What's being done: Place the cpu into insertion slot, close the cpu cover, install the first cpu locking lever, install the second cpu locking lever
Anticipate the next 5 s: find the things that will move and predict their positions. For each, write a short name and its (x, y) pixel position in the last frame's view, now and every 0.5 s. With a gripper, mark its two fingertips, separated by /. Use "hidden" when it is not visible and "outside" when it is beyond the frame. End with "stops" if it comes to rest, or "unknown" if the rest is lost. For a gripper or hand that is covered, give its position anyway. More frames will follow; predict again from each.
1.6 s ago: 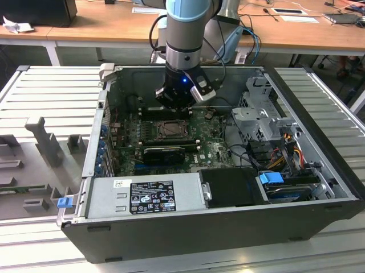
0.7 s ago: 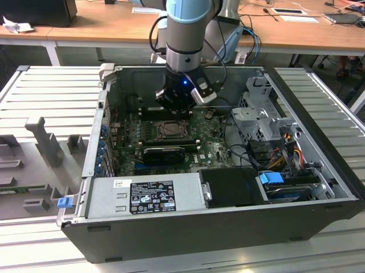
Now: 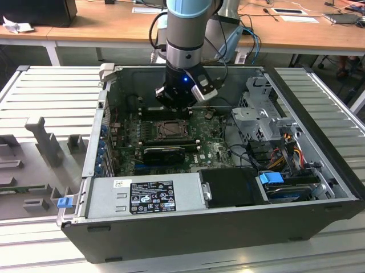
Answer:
gripper: (178, 119)/(178, 119) (179, 119)/(178, 119) (179, 121)/(179, 121) (179, 115)/(179, 115) (180, 117)/(179, 117) (180, 120)/(180, 120) (180, 122)/(180, 122) (180, 126)/(180, 126) (180, 129)/(180, 129) (180, 131)/(180, 131) (181, 133)/(180, 133)

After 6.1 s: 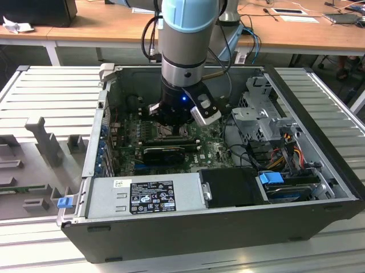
gripper: (175, 134)/(175, 134) (171, 132)/(171, 132) (167, 133)/(167, 133) (164, 136)/(164, 136) (160, 138)/(160, 138) (159, 138)/(159, 138) (158, 139)/(158, 139) stops

